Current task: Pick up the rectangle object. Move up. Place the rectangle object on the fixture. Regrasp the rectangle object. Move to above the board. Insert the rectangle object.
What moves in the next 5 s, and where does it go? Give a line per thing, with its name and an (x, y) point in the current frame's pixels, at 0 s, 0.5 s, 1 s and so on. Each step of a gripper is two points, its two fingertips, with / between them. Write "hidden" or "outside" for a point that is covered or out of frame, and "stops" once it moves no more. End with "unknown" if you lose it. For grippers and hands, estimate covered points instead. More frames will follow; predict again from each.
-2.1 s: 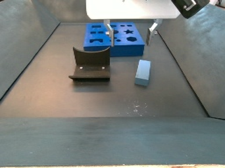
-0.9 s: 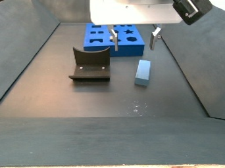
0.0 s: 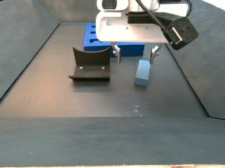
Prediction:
light blue rectangular block: (143, 73) (143, 73) (143, 73) (143, 73) (143, 73) (143, 73) (142, 72) (140, 72) (139, 71) (138, 70) (138, 60)
robot gripper: (119, 62)/(152, 64) (121, 65)/(151, 67) (122, 65)/(152, 67) (122, 68)/(152, 71) (125, 68)/(153, 72) (127, 70)/(154, 74) (129, 73)/(151, 76) (133, 73)/(147, 75) (132, 72)/(146, 74) (131, 70)/(145, 72) (131, 60)/(146, 62)

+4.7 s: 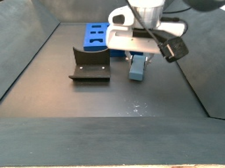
light blue rectangular block: (137, 68) (139, 54) (141, 40) (143, 24) (135, 16) (121, 14) (108, 13) (95, 14) (91, 14) stops
robot gripper: (130, 68)/(145, 70) (132, 55)/(148, 57) (133, 41)/(150, 43) (133, 26)/(152, 27) (126, 18)/(144, 19) (113, 16)/(130, 17) (100, 14)/(116, 15) (87, 15)/(104, 17) (83, 16)/(101, 18) stops

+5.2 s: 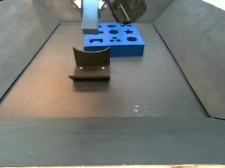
light blue rectangular block: (90, 14) (91, 40) (91, 58) (91, 61) stops
robot gripper: (82, 16)/(99, 18) (83, 41)/(99, 42) (83, 58)/(99, 58) (81, 59)/(101, 60) (75, 46)/(105, 47) (73, 25)/(105, 25) (73, 6)/(105, 5) (73, 7)/(105, 5) (73, 9)/(105, 5) stops

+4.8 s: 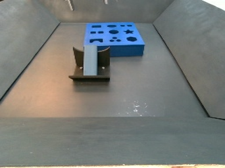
robot gripper: (72, 10)/(106, 4) (71, 9)/(106, 4) (70, 8)/(106, 3) (70, 7)/(106, 3) (70, 6)/(106, 4) (70, 5)/(106, 4) (73, 19)/(107, 16) (75, 37)/(108, 34) (78, 46)/(105, 43) (81, 51)/(103, 49) (84, 57)/(100, 55)

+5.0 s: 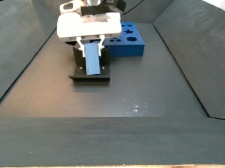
light blue rectangular block: (92, 59) (94, 42) (95, 25) (98, 6) hidden hidden hidden (120, 0) stops
robot gripper: (84, 57)/(100, 55) (84, 40)/(103, 38) (84, 22)/(106, 21) outside outside outside outside outside outside outside outside

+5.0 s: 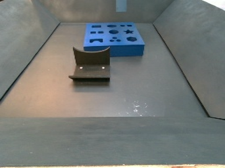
light blue rectangular block: (121, 0) (118, 0) (114, 0) (112, 0) (111, 2) (109, 7) (106, 8) (103, 10) (100, 13) (98, 16) (97, 18)
robot gripper: outside outside outside outside (105, 2)/(117, 2) (103, 6)/(116, 7) (100, 7)/(112, 8) (97, 9)/(109, 10) (94, 12)/(106, 13) (93, 14)/(104, 15) (91, 16)/(103, 17)

